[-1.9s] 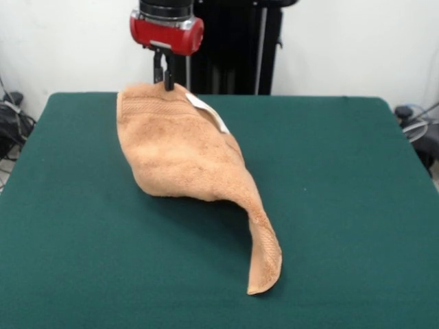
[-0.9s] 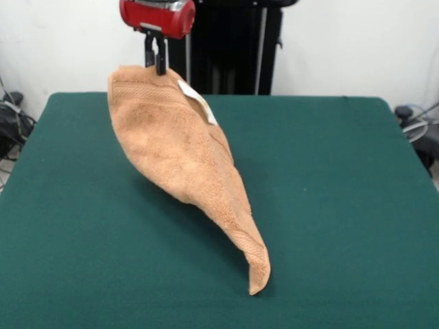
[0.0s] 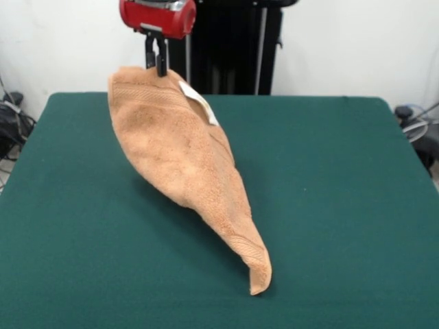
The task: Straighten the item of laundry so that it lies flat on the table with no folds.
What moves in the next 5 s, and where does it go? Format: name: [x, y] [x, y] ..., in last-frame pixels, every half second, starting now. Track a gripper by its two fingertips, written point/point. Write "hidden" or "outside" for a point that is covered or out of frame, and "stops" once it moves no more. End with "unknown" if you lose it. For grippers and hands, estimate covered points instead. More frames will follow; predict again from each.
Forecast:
orange towel: [184, 158] [184, 158] [186, 155] [188, 151] [182, 144] [177, 139] [176, 138] [176, 137] [177, 136] [175, 140] [175, 151]
black two-finger gripper: [151, 70]/[162, 76] [152, 69]/[163, 75] [157, 64]/[168, 70] [161, 58]/[173, 64] [156, 51]/[167, 57] [151, 46]/[163, 52] [150, 45]/[161, 50] [151, 43]/[162, 49] [151, 41]/[163, 47] [150, 45]/[162, 51] [149, 48]/[165, 54]

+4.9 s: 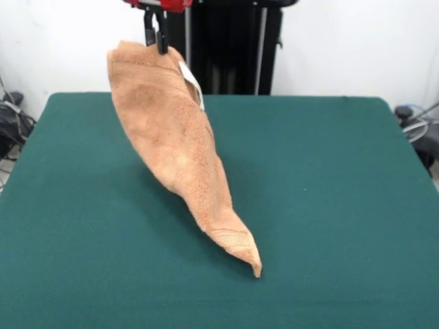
orange towel: [175, 143] [175, 187] stops
black two-finger gripper: [151, 47]/[163, 53] [143, 49]/[174, 56] [144, 55]/[177, 62] [201, 114]/[235, 117] [218, 127]/[250, 130] [230, 138]/[261, 141] [225, 138]/[256, 141] [222, 139]/[253, 142] [219, 144]/[250, 147] [215, 152]/[246, 154] [212, 158]/[240, 161]

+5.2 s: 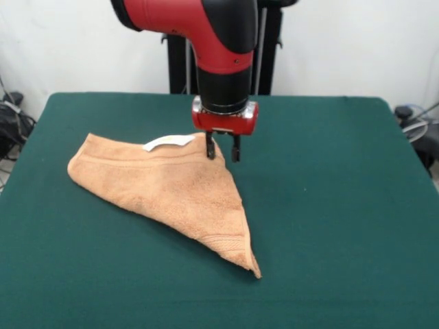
orange towel: [175, 187] [175, 187] [175, 187] [176, 188] [176, 188] [176, 188] [178, 188] [186, 190] [191, 191] [194, 190] [206, 185]
black two-finger gripper: [211, 159]/[235, 162] [212, 160]/[219, 161] [213, 162]/[220, 162] [215, 176]/[222, 176] [215, 176]/[222, 177] [215, 176]/[222, 177] [217, 177]/[225, 178] [228, 180]/[235, 181] [234, 181]/[241, 183] [238, 179]/[246, 181] [252, 173]/[259, 175]

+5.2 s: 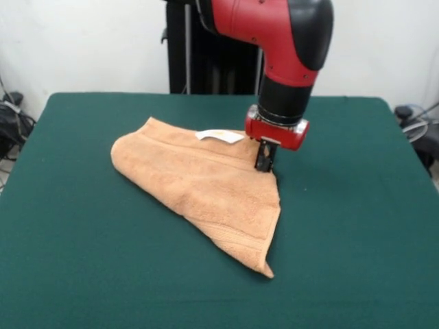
orange towel: [212, 182] [215, 178] [219, 174] stops
black two-finger gripper: [259, 170]/[267, 172] [260, 163]/[268, 164] [266, 158]/[274, 160] [280, 147]/[288, 149] [294, 133]/[301, 135] [293, 128]/[300, 130] [292, 129]/[299, 131] [287, 137]/[295, 139] [277, 148]/[285, 150] [264, 152]/[271, 154] [265, 153]/[272, 155]

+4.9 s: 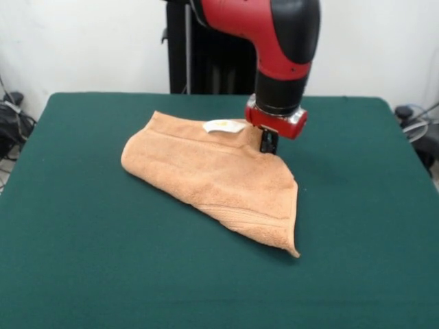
black two-finger gripper: [264, 153]/[272, 155] [267, 153]/[275, 155] [273, 151]/[280, 153] [277, 149]/[285, 151] [274, 143]/[283, 145] [267, 146]/[275, 148] [261, 159]/[269, 161] [257, 170]/[265, 173] [256, 172]/[265, 175] stops

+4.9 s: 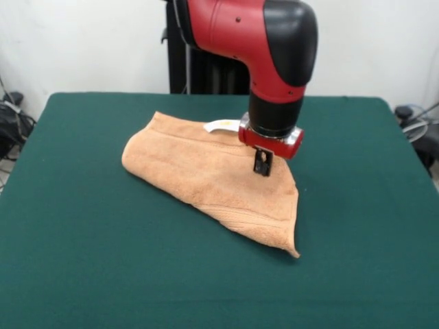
orange towel: [224, 173] [224, 173] [224, 173] [224, 173] [224, 173] [224, 173] [225, 173] [232, 174] [248, 176] [261, 177] [268, 177]
black two-finger gripper: [258, 173]/[265, 176] [258, 173]/[265, 176] [258, 174]/[265, 176] [258, 174]/[265, 176] [258, 174]/[266, 176] [258, 174]/[267, 176] [260, 174]/[268, 177] [267, 176]/[275, 178] [285, 178]/[293, 180] [297, 178]/[305, 181] [304, 179]/[312, 182]

